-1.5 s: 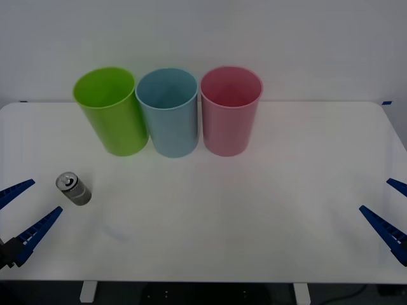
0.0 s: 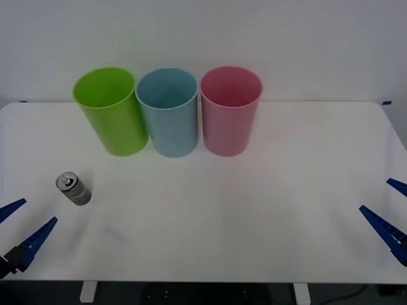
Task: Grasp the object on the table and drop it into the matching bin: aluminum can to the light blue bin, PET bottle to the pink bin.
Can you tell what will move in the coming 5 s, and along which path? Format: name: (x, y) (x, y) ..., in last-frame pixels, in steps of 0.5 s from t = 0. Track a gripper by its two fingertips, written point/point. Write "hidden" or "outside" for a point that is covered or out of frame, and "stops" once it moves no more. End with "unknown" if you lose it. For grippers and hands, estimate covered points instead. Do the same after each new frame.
silver aluminum can: (74, 189) (74, 189) (74, 189) (74, 189) (74, 189) (74, 189) (76, 188) (77, 188) (75, 182) (70, 168) (66, 146)
robot's left gripper: (52, 217)/(24, 200) (53, 221)/(19, 211) (65, 214)/(33, 205) (79, 203)/(48, 194) (91, 192)/(61, 185) (98, 185)/(67, 178) (91, 183)/(76, 180) (85, 182)/(83, 181) (83, 175)/(81, 175) (78, 162)/(76, 162) (76, 139)/(75, 138)

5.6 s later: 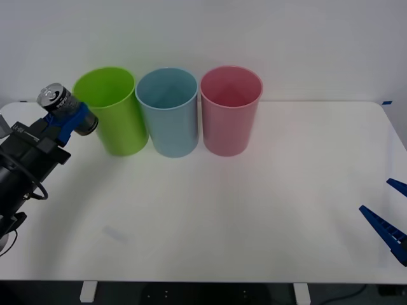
silver aluminum can: (67, 109) (89, 76) (121, 60) (140, 54) (151, 52) (156, 53) hidden hidden hidden hidden hidden
robot's left gripper: (79, 101)/(77, 101) (98, 67)/(96, 66) (129, 53)/(127, 52) (150, 48)/(148, 47) (162, 47)/(159, 46) (166, 48)/(161, 47) (179, 52)/(149, 41) (171, 52)/(139, 41) (141, 64)/(109, 52) (102, 93)/(70, 77) (58, 130)/(25, 111)

